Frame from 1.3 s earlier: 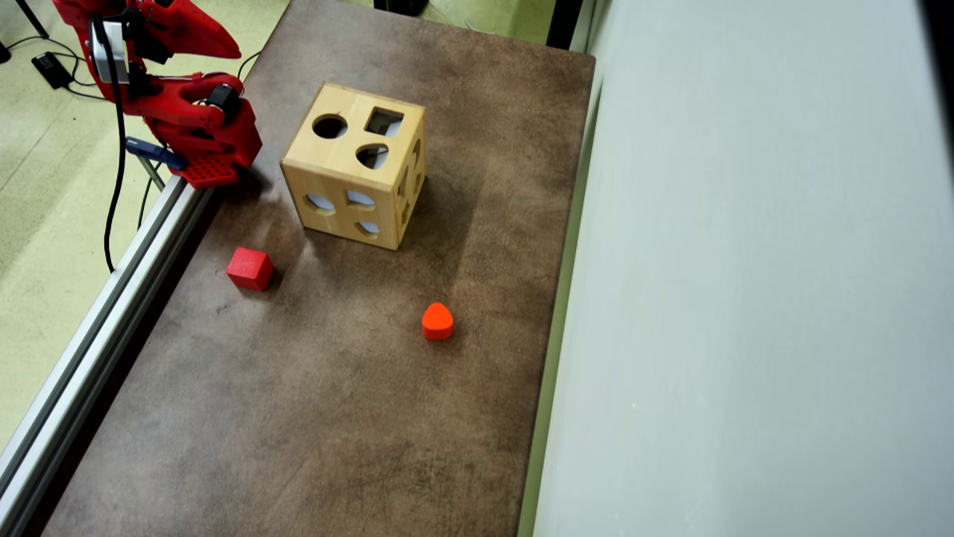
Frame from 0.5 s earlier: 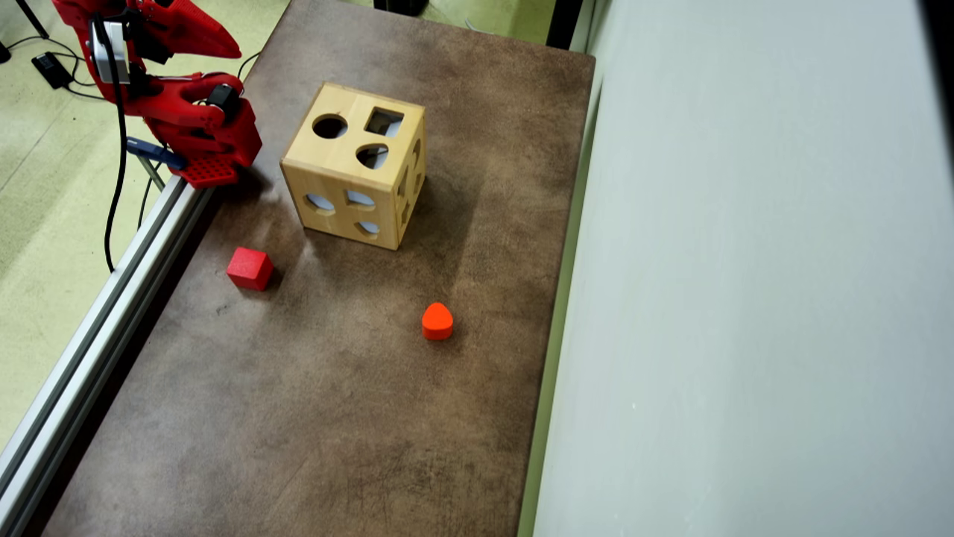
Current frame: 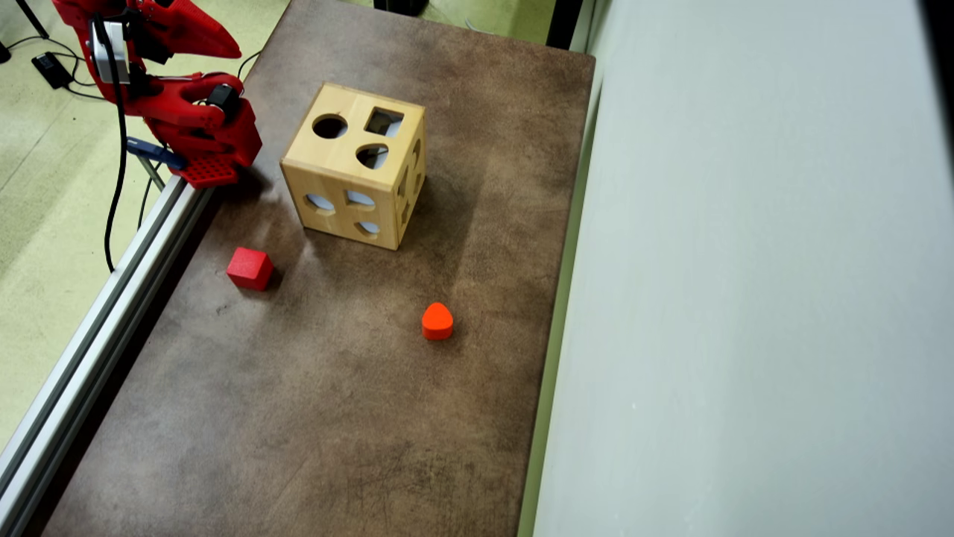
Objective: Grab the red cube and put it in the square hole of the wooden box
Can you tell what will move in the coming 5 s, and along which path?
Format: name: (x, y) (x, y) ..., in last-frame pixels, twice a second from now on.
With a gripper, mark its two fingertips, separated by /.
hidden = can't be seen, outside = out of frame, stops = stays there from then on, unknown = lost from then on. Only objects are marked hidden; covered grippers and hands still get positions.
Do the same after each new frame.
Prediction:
gripper: (246, 61)/(246, 61) (243, 56)/(243, 56) (272, 52)/(272, 52) (227, 145)/(227, 145) (204, 206)/(204, 206) (213, 236)/(213, 236) (195, 225)/(195, 225) (196, 247)/(221, 255) (202, 245)/(236, 256) (213, 256)/(246, 270) (224, 255)/(255, 269)

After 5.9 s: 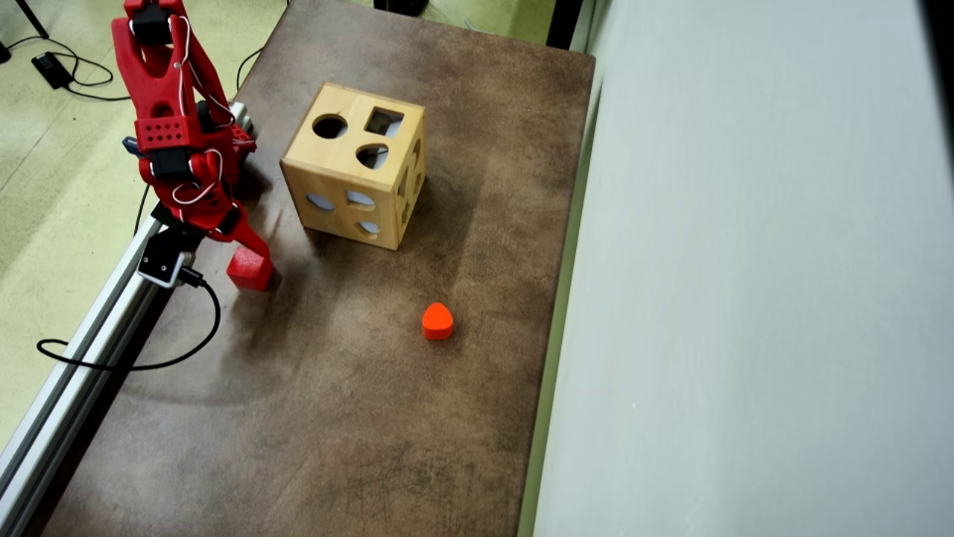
red cube: (250, 268) (250, 268) (250, 268) (250, 268) (250, 268) (249, 268) (247, 268) (245, 270) (241, 273) (230, 239) (249, 204)
gripper: (218, 237)/(249, 254) (217, 250)/(248, 267) (218, 249)/(249, 266) (222, 263)/(252, 279) (232, 258)/(263, 274) (231, 260)/(263, 275) (231, 260)/(249, 269) (231, 260)/(249, 269) (226, 265)/(243, 274) (214, 226)/(230, 240) (232, 196)/(248, 208)

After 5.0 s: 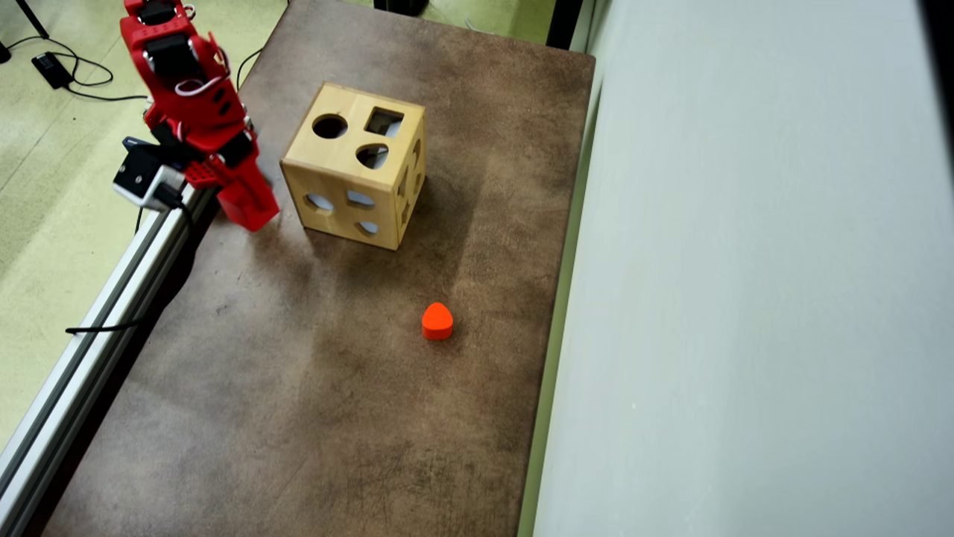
red cube: (249, 204) (316, 158) (345, 125) (362, 116) (376, 111) stops
gripper: (232, 196)/(248, 208) (297, 160)/(317, 166) (327, 125)/(347, 130) (339, 118)/(360, 123) (358, 104)/(378, 108) (362, 106)/(383, 110) (363, 105)/(385, 109) (364, 104)/(385, 108) (359, 114)/(380, 120) (359, 113)/(380, 118) (360, 107)/(381, 112)

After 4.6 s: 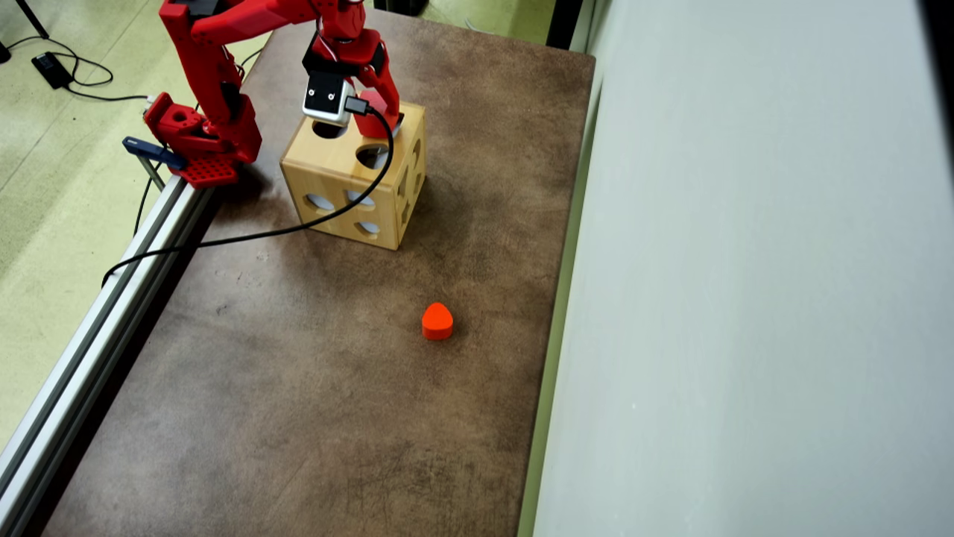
gripper: (359, 113)/(380, 118) (360, 107)/(381, 111) (361, 110)/(382, 115) (361, 109)/(382, 115) (364, 112)/(385, 119) (364, 113)/(385, 120) (364, 113)/(387, 120) (363, 103)/(390, 108) (315, 34)/(321, 31) (269, 65)/(269, 65) (259, 64)/(259, 63)

